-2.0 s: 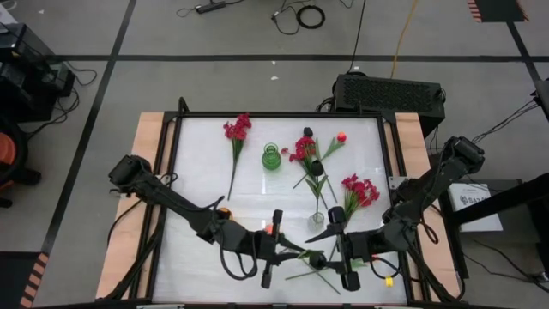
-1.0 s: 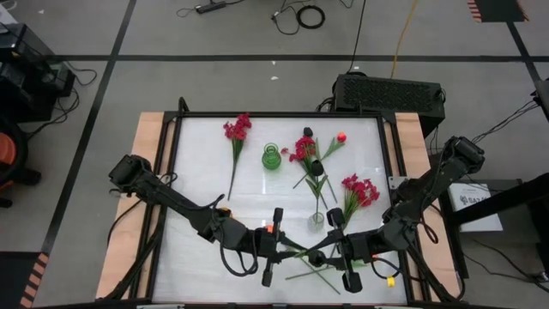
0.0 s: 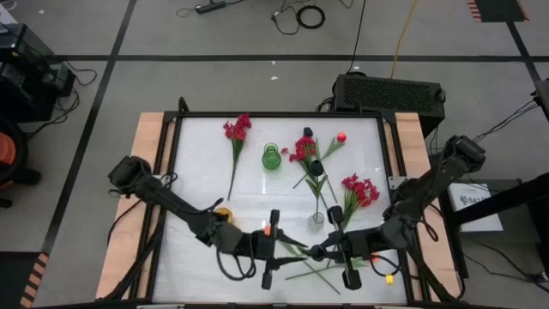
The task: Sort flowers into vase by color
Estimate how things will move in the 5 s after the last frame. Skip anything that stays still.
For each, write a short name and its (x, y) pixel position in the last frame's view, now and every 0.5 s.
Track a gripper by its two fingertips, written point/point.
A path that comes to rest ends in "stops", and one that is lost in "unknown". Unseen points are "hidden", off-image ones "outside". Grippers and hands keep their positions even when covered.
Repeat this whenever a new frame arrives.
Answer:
black tulip: (311, 250) (353, 227) (348, 216) (331, 214) (319, 217) (311, 218) stops
robot's left gripper: (307, 248)/(306, 260) (287, 236)/(290, 260) (285, 222)/(291, 245) (286, 223)/(291, 245) (286, 223)/(291, 245) (286, 223)/(291, 245) (286, 223)/(291, 245) (286, 226)/(291, 249) (280, 223)/(286, 245) (273, 216)/(280, 235) (274, 190)/(279, 206)
robot's right gripper: (309, 254)/(309, 254) (352, 233)/(352, 233) (343, 211)/(343, 211) (330, 216)/(330, 216) (321, 217)/(321, 217) (312, 218)/(312, 217) (313, 218)/(314, 213) (320, 225)/(321, 210) (340, 223)/(340, 207) (345, 203)/(347, 190) (350, 173)/(356, 164)

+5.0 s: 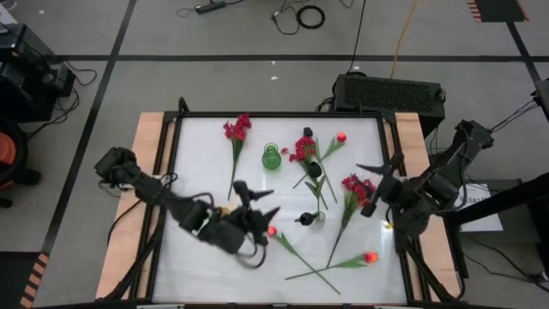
black tulip: (319, 160) (319, 160) (319, 160) (319, 160) (319, 160) (319, 160) (318, 161) (318, 155) (325, 133) (340, 122) (357, 133)
robot's left gripper: (274, 190)/(279, 206) (257, 159)/(261, 171) (265, 164)/(269, 176) (264, 169)/(268, 182) stops
robot's right gripper: (350, 173)/(356, 164) (355, 145)/(361, 139) (342, 127)/(347, 121) (328, 147)/(332, 142) (324, 162)/(328, 158) (320, 167)/(324, 164) (321, 166)/(323, 164) (323, 160)/(323, 160) (324, 139)/(324, 139) (343, 131)/(343, 131) (353, 150)/(353, 150)

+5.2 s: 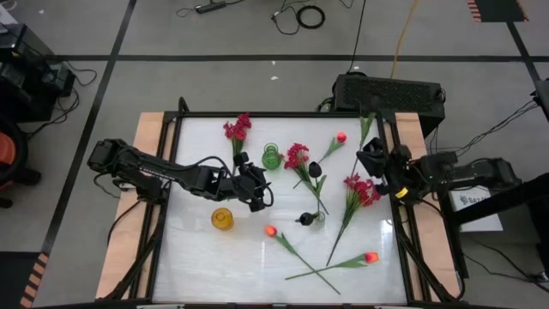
black tulip: (364, 137) (360, 149) (336, 161) (339, 176) (353, 179) (353, 179) (340, 179) (332, 179) (333, 167) (333, 185) (332, 184)
robot's left gripper: (266, 170)/(270, 182) (267, 170)/(271, 182) (267, 170)/(271, 182) (271, 170)/(276, 182) (287, 170)/(290, 187) (306, 186)/(306, 204) (312, 181)/(313, 198) (312, 190)/(312, 196) (306, 195)/(306, 196) (289, 197)/(289, 198) (288, 198)/(288, 199)
robot's right gripper: (356, 154)/(356, 154) (354, 163)/(354, 163) (333, 178)/(333, 178) (332, 194)/(332, 194) (347, 188)/(347, 188) (344, 194)/(344, 194) (328, 185)/(328, 185) (320, 184)/(320, 184) (313, 184)/(313, 180) (311, 194)/(309, 179) (311, 188)/(311, 184)

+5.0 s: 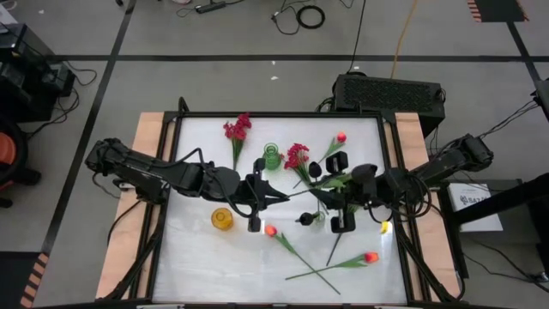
black tulip: (332, 184) (336, 180) (375, 181) (366, 184) (359, 187) (352, 192) (346, 198) (339, 202) stops
robot's left gripper: (288, 198)/(288, 199) (288, 193)/(288, 206) (282, 189)/(284, 209) (281, 189)/(283, 209) (280, 187)/(282, 206) (279, 181)/(283, 200) (279, 189)/(280, 201) (279, 192)/(280, 200) (277, 192)/(278, 200) (269, 182)/(270, 190) (261, 171)/(264, 179)
robot's right gripper: (311, 188)/(311, 184) (321, 185)/(321, 185) (352, 190)/(352, 190) (351, 193)/(351, 193) (349, 192)/(349, 192) (340, 200)/(340, 200) (334, 201)/(334, 201) (330, 205)/(330, 202) (334, 211)/(335, 200) (346, 209)/(346, 194) (354, 177)/(362, 165)

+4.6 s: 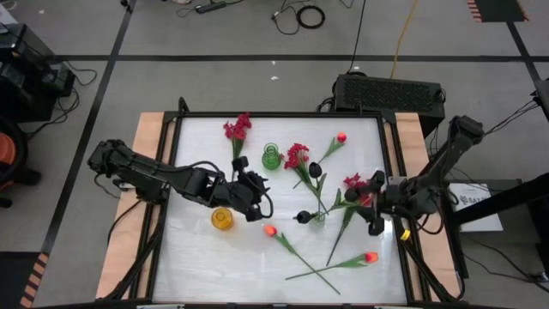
robot's left gripper: (266, 180)/(268, 188) (259, 168)/(261, 175) (264, 168)/(266, 175) (264, 163)/(267, 170) (264, 163)/(267, 169) (265, 168)/(267, 175) (265, 172)/(268, 179) stops
robot's right gripper: (347, 203)/(349, 189) (356, 171)/(365, 159) (361, 145)/(373, 137) (357, 131)/(366, 128) (344, 118)/(352, 115) (333, 134)/(342, 130) (326, 139)/(335, 137) (323, 143)/(333, 144) (322, 147)/(331, 151) (322, 149)/(330, 153) (328, 149)/(328, 149)

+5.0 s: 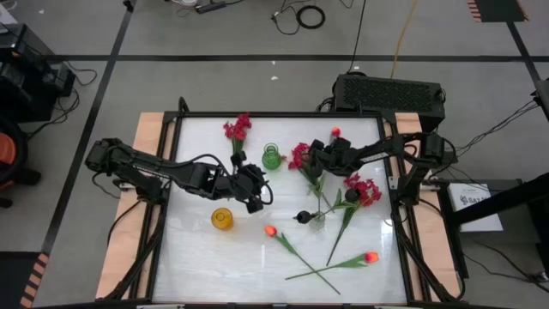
orange tulip: (324, 157) (333, 140) (341, 123) (356, 102) (360, 91) (346, 97) (331, 100) (318, 103) (312, 104) (308, 105) (305, 107)
robot's left gripper: (265, 174)/(267, 181) (265, 177)/(267, 184) (266, 177)/(268, 184) (265, 174)/(267, 181) (282, 155)/(285, 163) (292, 129)/(299, 149) (298, 127)/(302, 146) (301, 128)/(304, 146) (304, 130)/(306, 146) (309, 135)/(310, 145) (308, 138)/(308, 140)
robot's right gripper: (328, 149)/(328, 149) (332, 136)/(333, 136) (341, 114)/(341, 114) (357, 88)/(358, 88) (357, 89)/(357, 89) (344, 98)/(344, 97) (320, 100)/(320, 99) (310, 109)/(309, 108) (311, 108)/(310, 106) (302, 110)/(302, 109) (304, 110)/(304, 109)

